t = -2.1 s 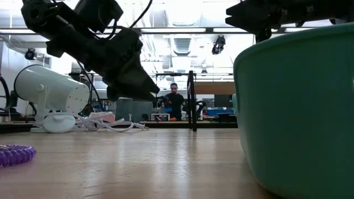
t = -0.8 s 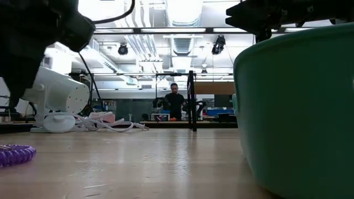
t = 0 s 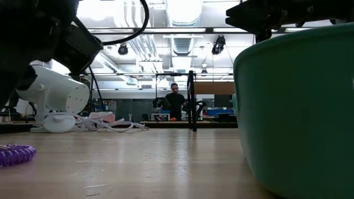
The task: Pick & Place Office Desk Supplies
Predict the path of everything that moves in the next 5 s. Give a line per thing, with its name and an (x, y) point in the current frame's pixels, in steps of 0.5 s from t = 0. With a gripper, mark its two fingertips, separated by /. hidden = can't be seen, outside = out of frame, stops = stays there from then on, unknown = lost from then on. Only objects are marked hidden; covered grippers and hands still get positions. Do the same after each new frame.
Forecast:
purple spiral wrist keychain: (6, 155) (6, 155) (8, 155) (10, 154) (27, 149) (64, 134) (128, 102) (190, 82) (217, 96) (214, 119) (208, 132)
robot's left gripper: outside outside outside outside (17, 162)/(19, 161) (51, 155)/(52, 155) (112, 112)/(113, 111) (178, 86)/(179, 85) (212, 96)/(214, 95) (204, 124)/(206, 123) (196, 131)/(201, 129)

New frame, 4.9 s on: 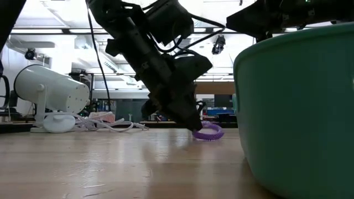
robot's left gripper: (196, 130)/(200, 129) (194, 130)/(205, 125) (192, 55)/(198, 47) (153, 29)/(152, 22) (142, 32)/(139, 25) (143, 27)/(141, 18) (143, 28)/(140, 20) (136, 57)/(133, 52) (113, 97)/(106, 98) (112, 99)/(104, 101) (111, 99)/(104, 101)
robot's right gripper: (226, 32)/(226, 36) (226, 32)/(226, 36) (227, 35)/(226, 38) (227, 39)/(226, 43) (227, 39)/(226, 42) (227, 39)/(226, 43) (227, 40)/(226, 42) (227, 40)/(226, 42) (227, 39)/(227, 42) (227, 39)/(227, 42) (237, 76)/(237, 79)

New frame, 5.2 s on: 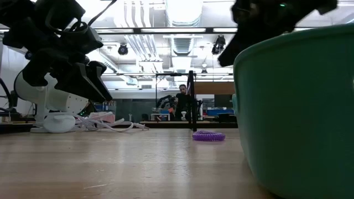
purple spiral wrist keychain: (209, 136) (209, 136) (209, 136) (210, 136) (211, 136) (219, 110) (234, 67) hidden hidden hidden hidden
robot's right gripper: (220, 72)/(221, 74) (201, 92)/(203, 93) (213, 127)/(215, 127) (211, 147)/(213, 146) (212, 149)/(214, 149) (213, 146)/(214, 146) (232, 83)/(233, 83) outside outside outside outside

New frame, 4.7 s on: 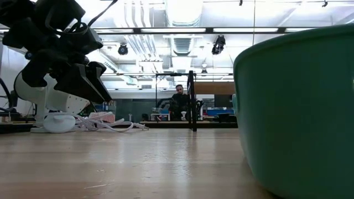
robot's left gripper: (111, 100)/(103, 102) (111, 100)/(103, 102) (111, 100)/(103, 102) (111, 100)/(103, 102) (111, 100)/(103, 102) (111, 100)/(103, 102) (111, 100)/(103, 102) (111, 100)/(103, 102) (111, 100)/(103, 102) (111, 100)/(104, 101) (120, 69)/(115, 56)
robot's right gripper: outside outside outside (323, 23)/(325, 29) (261, 48)/(262, 53) (236, 61)/(236, 66) (229, 66)/(230, 70) stops

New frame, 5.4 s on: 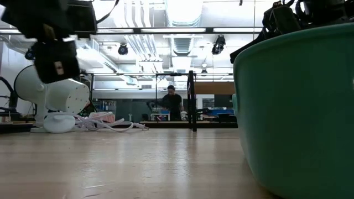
robot's left gripper: (75, 59)/(70, 32) (55, 54)/(47, 23) outside outside outside outside outside outside outside outside (93, 97)/(93, 95)

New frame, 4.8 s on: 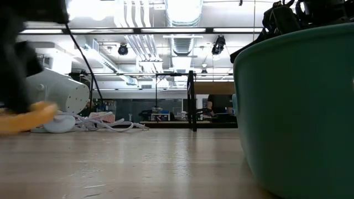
orange spiral wrist keychain: (25, 118) (160, 81) (200, 72) (214, 69) (225, 96) (225, 125) (221, 129) (221, 134) stops
robot's left gripper: (15, 122)/(12, 120) (158, 79)/(160, 78) (200, 65)/(201, 64) (207, 70)/(208, 69) (218, 91)/(219, 91) (220, 118)/(221, 118) (214, 126)/(215, 126) (213, 127)/(217, 127) (215, 102)/(222, 100) (206, 69)/(211, 66) (164, 46)/(165, 40)

